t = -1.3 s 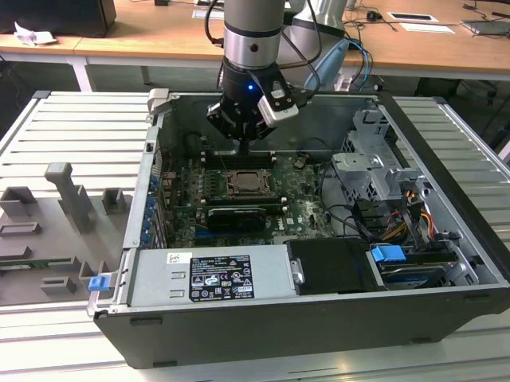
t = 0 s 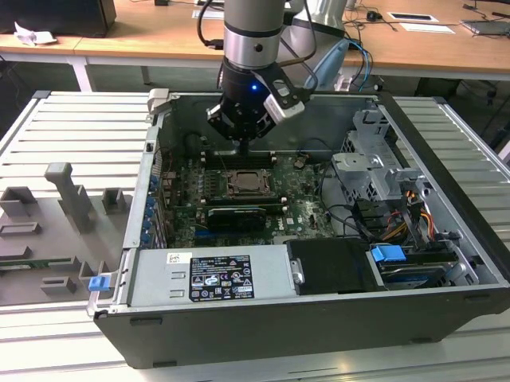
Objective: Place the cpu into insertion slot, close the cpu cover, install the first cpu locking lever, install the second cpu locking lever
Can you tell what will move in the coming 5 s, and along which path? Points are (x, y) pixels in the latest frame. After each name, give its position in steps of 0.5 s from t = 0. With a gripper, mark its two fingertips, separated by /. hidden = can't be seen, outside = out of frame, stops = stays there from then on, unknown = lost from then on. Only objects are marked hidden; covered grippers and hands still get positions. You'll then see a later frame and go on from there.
gripper: (242, 158)/(242, 158) (239, 158)/(239, 158) (234, 158)/(233, 158) (227, 159)/(226, 159) (225, 160)/(224, 160) (213, 161)/(212, 161) (211, 158)/(211, 158) (211, 155)/(210, 155) (217, 155)/(217, 155) (220, 155)/(219, 155) (221, 155)/(221, 155)

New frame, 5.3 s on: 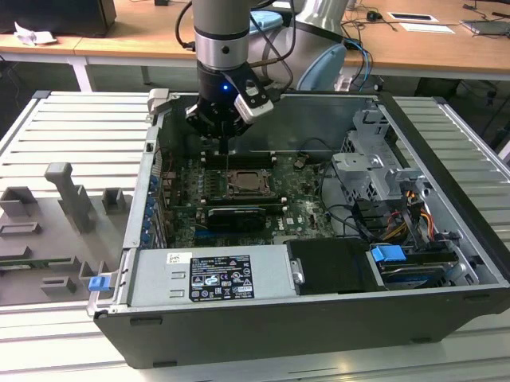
metal cpu locking lever: (228, 161) (237, 161) (242, 162) stops
gripper: (223, 155)/(222, 155) (225, 155)/(225, 155) (228, 155)/(228, 155) (231, 155)/(231, 155) (234, 155)/(234, 155) (236, 155)/(235, 155) (237, 155)/(237, 155) (239, 155)/(238, 155) (241, 155)/(240, 155) (244, 155)/(243, 156) (244, 159)/(244, 159)

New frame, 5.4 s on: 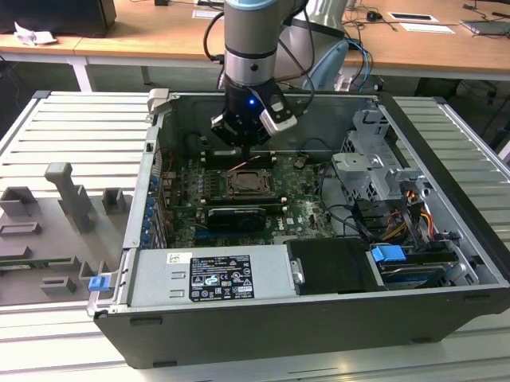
gripper: (244, 162)/(244, 162) (246, 161)/(245, 161) (247, 162)/(247, 162) (249, 163)/(249, 163) (252, 164)/(252, 164) (253, 167)/(253, 167) stops

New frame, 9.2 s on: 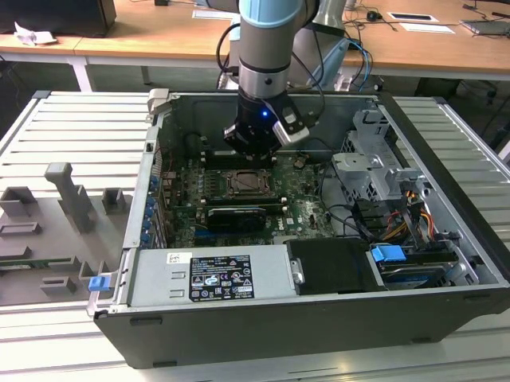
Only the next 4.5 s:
gripper: (255, 170)/(254, 170) (255, 171)/(255, 171) (255, 172)/(255, 172) (255, 171)/(255, 171) (256, 168)/(255, 168) (256, 170)/(256, 170) (256, 167)/(256, 167) (257, 169)/(257, 169) (258, 176)/(258, 176) (256, 183)/(256, 183)

